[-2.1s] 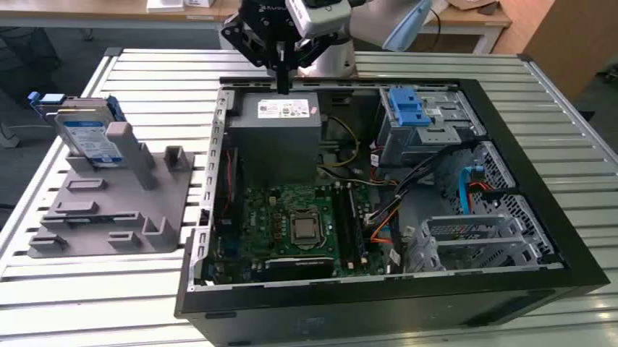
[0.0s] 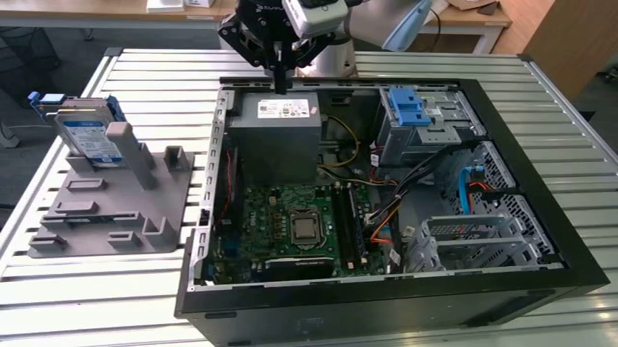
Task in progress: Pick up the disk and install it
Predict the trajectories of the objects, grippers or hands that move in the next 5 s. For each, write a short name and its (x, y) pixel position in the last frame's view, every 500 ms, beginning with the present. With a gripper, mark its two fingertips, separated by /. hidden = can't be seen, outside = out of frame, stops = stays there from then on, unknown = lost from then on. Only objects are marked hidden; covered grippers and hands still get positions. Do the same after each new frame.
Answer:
gripper: (282, 92)/(282, 92) (280, 92)/(280, 92) (276, 92)/(275, 92) (273, 92)/(273, 92) (273, 92)/(272, 92) (272, 92)/(271, 92) (271, 92)/(270, 92) stops

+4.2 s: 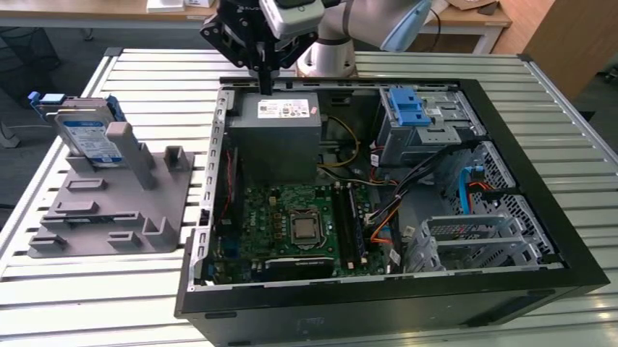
gripper: (268, 92)/(268, 92) (267, 92)/(267, 92) (266, 92)/(266, 92) (265, 93)/(264, 93) (263, 93)/(263, 93) (262, 93)/(261, 93) (260, 93)/(259, 93) (258, 93)/(258, 93) (256, 93)/(256, 93) (254, 93)/(254, 93) (251, 93)/(251, 93)

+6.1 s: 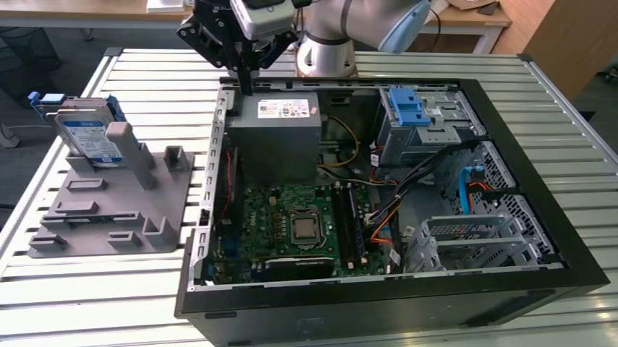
gripper: (250, 93)/(249, 93) (248, 93)/(248, 93) (247, 93)/(246, 93) (245, 93)/(245, 93) (244, 93)/(244, 93) (243, 93)/(243, 93) (241, 93)/(240, 93) (240, 93)/(239, 93) stops

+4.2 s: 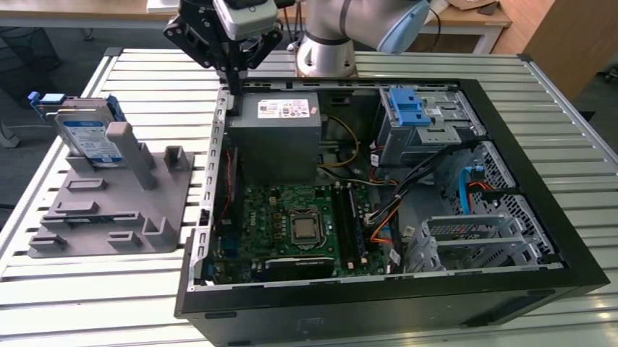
gripper: (239, 93)/(238, 93) (237, 91)/(237, 91) (236, 89)/(236, 89) (232, 88)/(232, 88) (229, 87)/(228, 87) (226, 87)/(225, 87) (223, 86)/(223, 86) (221, 86)/(220, 86) stops

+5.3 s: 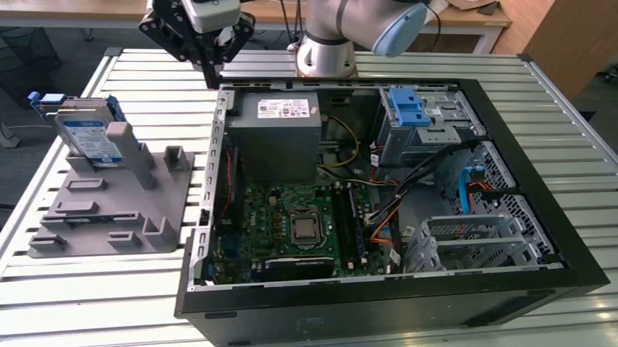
gripper: (217, 87)/(216, 87) (215, 87)/(214, 87) (214, 87)/(214, 87) (213, 88)/(213, 88) (212, 88)/(211, 88) (210, 88)/(210, 88) (209, 88)/(208, 88) (207, 86)/(206, 86) (200, 83)/(199, 83) (193, 81)/(192, 81) (190, 81)/(189, 81)

